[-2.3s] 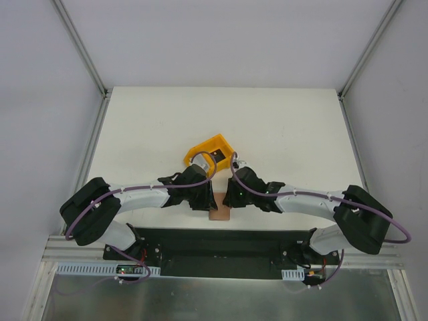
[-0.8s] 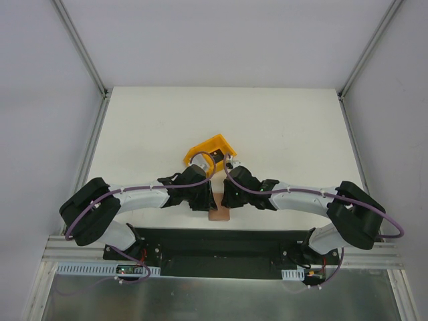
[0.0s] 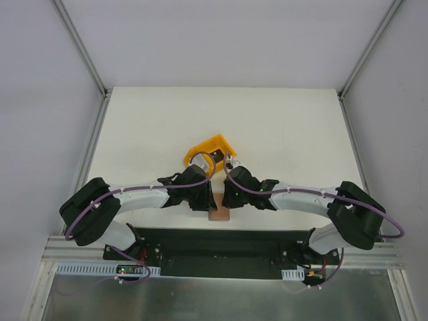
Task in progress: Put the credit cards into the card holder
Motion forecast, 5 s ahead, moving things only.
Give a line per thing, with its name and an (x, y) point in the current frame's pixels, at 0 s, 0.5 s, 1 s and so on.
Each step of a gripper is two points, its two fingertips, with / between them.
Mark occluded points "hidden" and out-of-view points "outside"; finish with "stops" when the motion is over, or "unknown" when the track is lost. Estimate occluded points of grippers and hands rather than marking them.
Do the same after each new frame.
robot's right gripper: (223, 204)/(224, 204) (223, 208)/(224, 207) (231, 199)/(233, 199) (230, 203)/(233, 203) (227, 203)/(229, 203) (223, 202)/(226, 202) (224, 201)/(227, 201) (228, 203)/(230, 203) (225, 203)/(228, 203) (223, 203)/(226, 203) (221, 205)/(223, 204)

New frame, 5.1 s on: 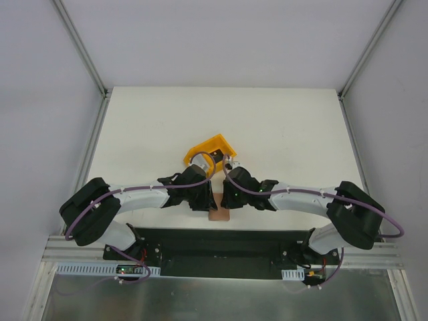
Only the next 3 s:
robot's left gripper: (211, 209)/(217, 208) (211, 209)/(217, 208) (211, 209)/(217, 208) (211, 209)/(217, 208) (210, 209)/(216, 208) (194, 201)/(212, 198) (168, 191)/(189, 185)
robot's right gripper: (221, 205)/(223, 204) (221, 205)/(222, 204) (222, 205)/(222, 205) (222, 205)/(222, 205) (222, 205)/(223, 205) (221, 191)/(229, 189) (265, 184)/(286, 188)

